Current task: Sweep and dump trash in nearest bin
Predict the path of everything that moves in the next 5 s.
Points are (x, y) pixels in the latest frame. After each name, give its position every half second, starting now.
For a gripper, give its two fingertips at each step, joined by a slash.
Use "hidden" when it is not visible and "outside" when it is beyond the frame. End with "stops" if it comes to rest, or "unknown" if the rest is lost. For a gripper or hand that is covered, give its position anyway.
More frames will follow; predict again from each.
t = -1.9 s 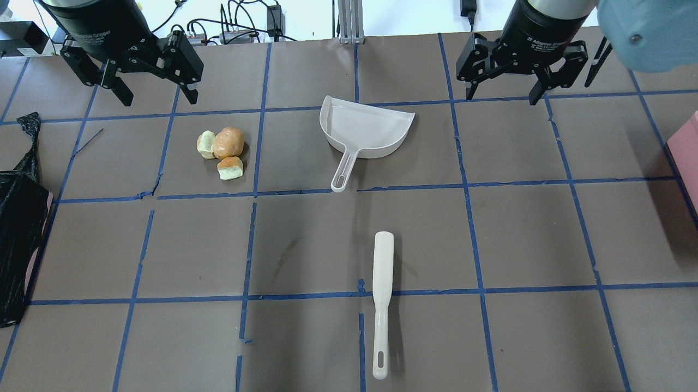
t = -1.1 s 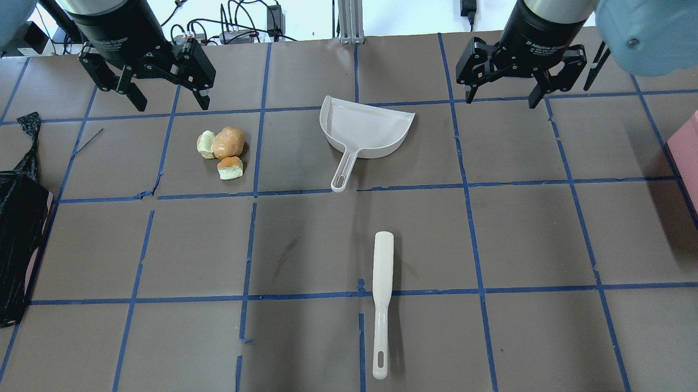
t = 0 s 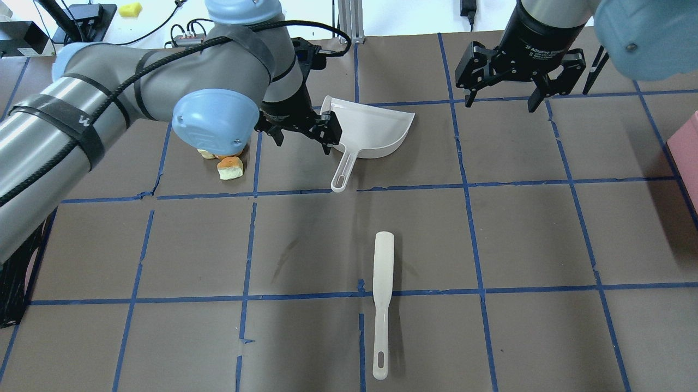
white plastic dustpan: (364, 133) (364, 133) (364, 133) (364, 133) (364, 133) (365, 133) (371, 130) (356, 113) (325, 95) (280, 95) (234, 108)
robot's left gripper: (284, 145)/(327, 152) (312, 160)/(352, 169) (328, 170)/(366, 180) (336, 176)/(371, 186) (337, 177)/(369, 187) (340, 179)/(364, 186) (345, 176)/(358, 180) (327, 155)/(340, 159) (278, 135)/(291, 141) (220, 131)/(231, 139) (162, 134)/(170, 145)
robot's right gripper: (469, 103)/(527, 108) (476, 110)/(533, 114) (493, 107)/(550, 111) (493, 107)/(551, 111) (493, 108)/(551, 112) (493, 110)/(550, 114) (493, 110)/(550, 114) (491, 109)/(549, 113) (472, 122)/(529, 125) (443, 148)/(500, 153) (418, 178)/(473, 183)

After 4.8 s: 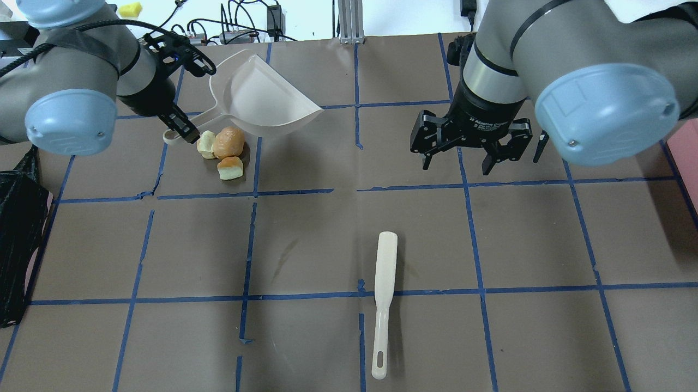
white plastic dustpan: (253, 100) (211, 119) (168, 137) (136, 151) (132, 153) (129, 156) (135, 156) (145, 160) (151, 161) stops
robot's left gripper: (188, 132)/(198, 142) (133, 139)/(140, 150) (82, 152)/(85, 164) (49, 154)/(48, 168) (53, 145)/(49, 158) (55, 141)/(50, 154) (63, 144)/(59, 156) (76, 152)/(73, 164) (84, 154)/(80, 165) (88, 154)/(85, 165) (90, 155)/(87, 166)
robot's right gripper: (427, 165)/(482, 171) (411, 196)/(467, 202) (384, 241)/(436, 250) (375, 286)/(426, 298) (378, 314)/(429, 330) (367, 319)/(416, 336) (366, 317)/(413, 333) (365, 316)/(412, 331) (359, 325)/(404, 340) stops

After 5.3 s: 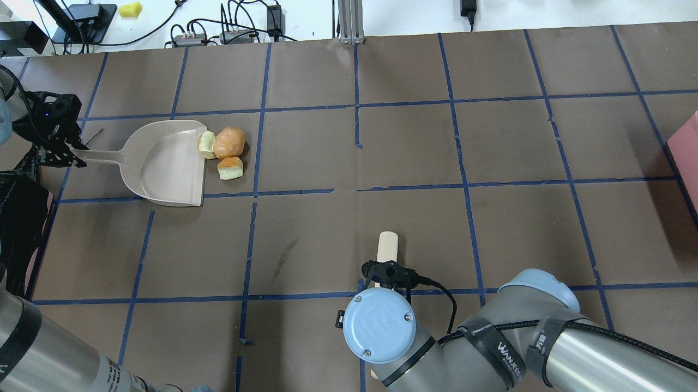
white hand brush: (382, 302) (382, 302) (382, 302) (379, 297) (368, 278) (357, 259) (335, 228) (304, 187) (284, 169) (271, 165) (258, 161)
robot's right gripper: (358, 325)/(404, 336) (362, 323)/(407, 334) (364, 327)/(404, 337) (368, 332)/(398, 340) (373, 331)/(387, 334) (353, 300)/(367, 303) (331, 264)/(345, 264) (304, 220)/(317, 218) (281, 185)/(292, 183) (266, 180)/(277, 177) (257, 187)/(267, 184)

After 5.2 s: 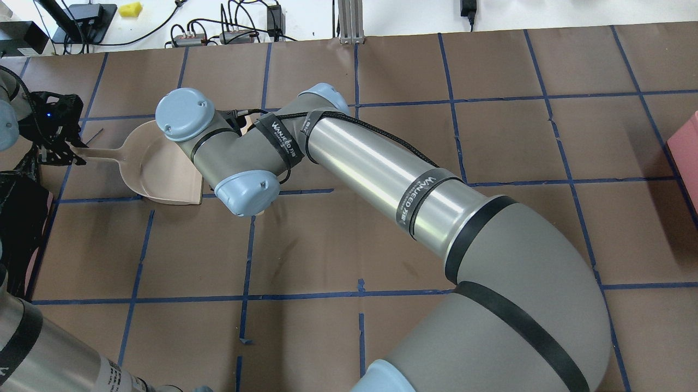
white hand brush: (253, 159) (233, 169) (209, 166) (189, 164) (186, 163) (209, 145) (223, 146) (220, 170) (200, 188) (187, 181) (174, 174)
robot's right gripper: (252, 191)/(262, 188) (234, 199)/(245, 196) (201, 195)/(213, 193) (176, 197)/(189, 196) (174, 197)/(187, 197) (193, 179)/(206, 179) (227, 181)/(239, 180) (214, 208)/(226, 206) (193, 220)/(206, 219) (161, 219)/(174, 220) (152, 215)/(166, 217)

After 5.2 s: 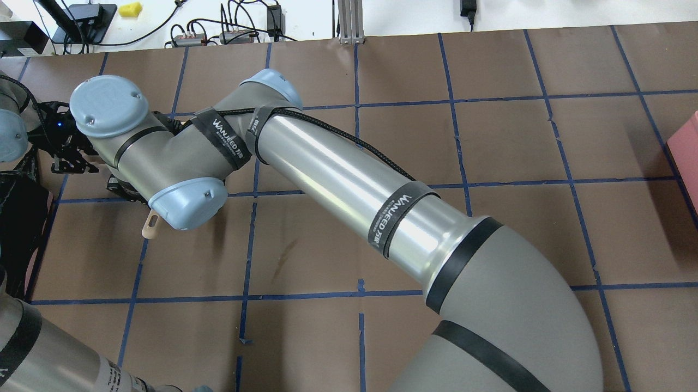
white plastic dustpan: (167, 166) (171, 162) (166, 155) (152, 146) (102, 145) hidden hidden hidden hidden hidden hidden
white hand brush: (169, 171) (211, 151) (256, 157) (291, 171) (320, 209) (340, 237) (354, 255) (358, 261) (361, 265) (358, 263) (353, 260)
round brown bread roll: hidden hidden (167, 161) (149, 161) (96, 168) hidden hidden hidden hidden hidden hidden
pale yellow bread chunk: hidden hidden (159, 140) (145, 137) (93, 140) hidden hidden hidden hidden hidden hidden
bread chunk with orange crust: hidden hidden (199, 148) (184, 140) (134, 136) hidden hidden hidden hidden hidden hidden
robot's left gripper: (103, 162)/(100, 173) (110, 162)/(107, 173) (107, 161)/(105, 173) (86, 163)/(86, 174) (37, 175)/(38, 187) outside outside outside outside outside outside
robot's right gripper: (156, 207)/(170, 209) (201, 185)/(215, 185) (251, 191)/(263, 191) (281, 207)/(294, 207) (312, 248)/(326, 249) (330, 271)/(343, 272) (346, 289)/(360, 289) (354, 289)/(367, 288) (363, 294)/(377, 293) (359, 296)/(372, 295) (354, 287)/(367, 286)

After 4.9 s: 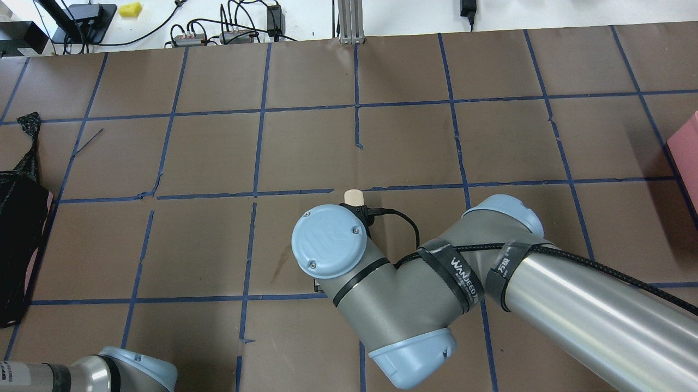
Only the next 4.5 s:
white plastic dustpan: hidden hidden hidden hidden hidden hidden hidden (29, 137) (99, 103) (165, 91)
white hand brush: (353, 260) (353, 258) (352, 256) (352, 256) (352, 256) (352, 256) (352, 256) (354, 255) (361, 253) (371, 249)
robot's left gripper: outside outside outside outside outside outside outside outside (5, 112)/(7, 127) (100, 105)/(105, 117)
robot's right gripper: (355, 289)/(368, 287) (350, 285)/(363, 283) (350, 285)/(364, 284) (351, 285)/(365, 284) (352, 285)/(365, 284) (352, 285)/(365, 284) (352, 285)/(366, 283) (352, 284)/(366, 283) (358, 282)/(372, 280) (380, 268)/(393, 266)

